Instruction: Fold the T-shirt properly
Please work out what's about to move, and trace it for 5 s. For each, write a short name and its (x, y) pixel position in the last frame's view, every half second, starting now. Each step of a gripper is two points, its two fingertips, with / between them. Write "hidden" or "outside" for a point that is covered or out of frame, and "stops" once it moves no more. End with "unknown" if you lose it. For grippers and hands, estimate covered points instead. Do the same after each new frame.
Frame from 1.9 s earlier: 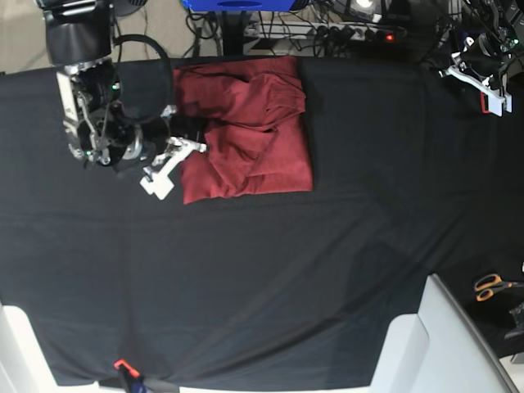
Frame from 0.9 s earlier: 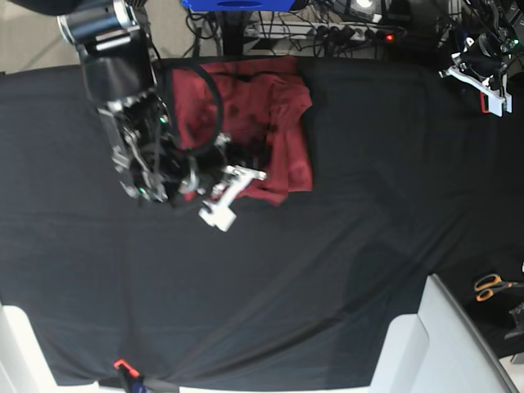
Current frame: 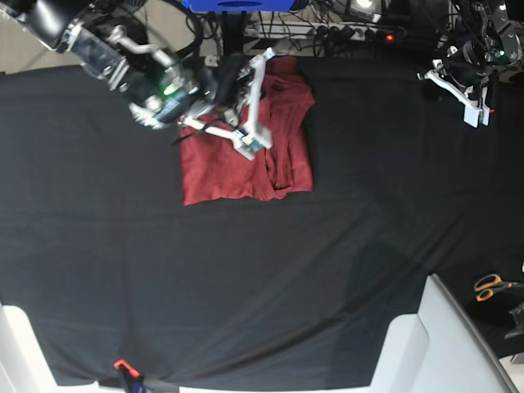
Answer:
robot's left gripper: (431, 98)/(431, 98) (450, 95)/(450, 95) (451, 91)/(451, 91) (451, 91)/(451, 91) (451, 91)/(451, 91) (451, 95)/(451, 95) (451, 97)/(450, 98) (451, 102)/(451, 102) (451, 109)/(451, 109) stops
robot's right gripper: (263, 98)/(262, 98) (305, 102)/(302, 104) (310, 92)/(290, 111) (305, 96)/(287, 112) (296, 98)/(294, 100) (289, 91)/(288, 92) (292, 83)/(291, 84) (297, 73)/(296, 74) (305, 74)/(304, 76) (299, 71)/(298, 72) (298, 68)/(293, 75)

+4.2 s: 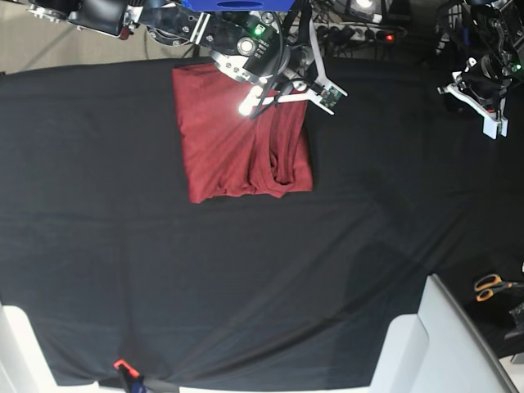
robot's right gripper: (305, 74)/(304, 76) (297, 72)/(296, 73) (311, 61)/(296, 83) (312, 161)/(300, 174) (298, 196)/(286, 208) (288, 192)/(272, 209) (292, 193)/(274, 211) (280, 195)/(277, 197) (306, 187)/(306, 188) (323, 177)/(322, 178) (319, 179)/(318, 180)

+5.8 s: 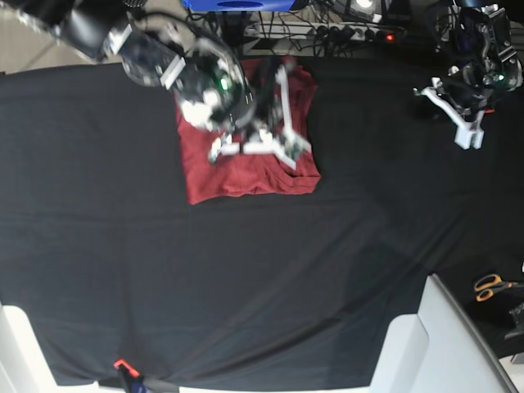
robot's left gripper: (426, 115)/(426, 115) (404, 122)/(404, 122) (406, 115)/(406, 115) (405, 110)/(405, 110) (405, 108)/(405, 108) (403, 107)/(403, 107) (378, 135)/(349, 125) (322, 132)/(289, 122) (288, 126)/(252, 112) (269, 117)/(265, 116) (285, 121)/(282, 117)
robot's right gripper: (280, 130)/(278, 131) (259, 102)/(258, 103) (251, 78)/(250, 78) (202, 113)/(201, 113) (190, 94)/(189, 94) (224, 131)/(222, 132) (207, 110)/(206, 110) (203, 108)/(202, 108) (199, 114)/(198, 114) (183, 129)/(181, 129) (153, 143)/(152, 143)

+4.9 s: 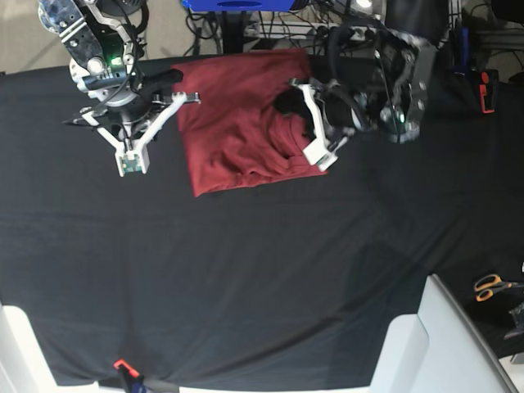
red T-shirt: (247, 121) (260, 129) (259, 153) (245, 160) (234, 160) (223, 160) (223, 163) (224, 167) stops
robot's left gripper: (283, 111)/(279, 108) (300, 136)/(298, 130) (293, 182)/(294, 176) (250, 193)/(252, 187) (227, 201)/(229, 195) (225, 197)/(226, 191) (224, 197)/(226, 190) (233, 211)/(238, 195) (224, 251)/(236, 207) (212, 258)/(212, 256) (257, 138)/(257, 138)
robot's right gripper: (152, 143)/(151, 144) (154, 142)/(153, 142) (153, 144)/(152, 144) (134, 155)/(133, 155) (135, 155)/(134, 155) (135, 151)/(133, 151) (135, 153)/(133, 153) (137, 153)/(136, 153) (138, 152)/(137, 152) (138, 148)/(137, 148) (143, 139)/(142, 139)

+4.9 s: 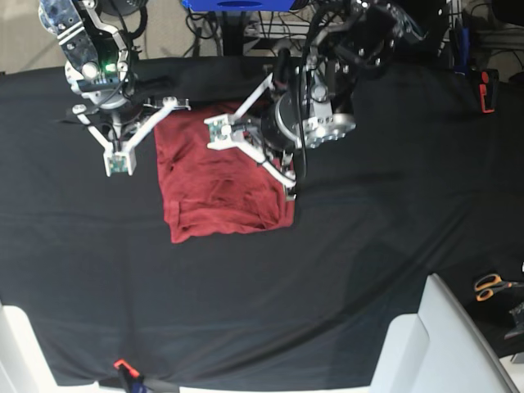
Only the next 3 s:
robot's left gripper: (254, 148)/(254, 148) (329, 121)/(329, 121) (394, 87)/(394, 87) (355, 22)/(355, 22) outside outside outside
robot's right gripper: (142, 142)/(141, 142) (146, 137)/(145, 137) (158, 135)/(157, 135) (101, 107)/(101, 107) outside outside (106, 7)/(106, 7)

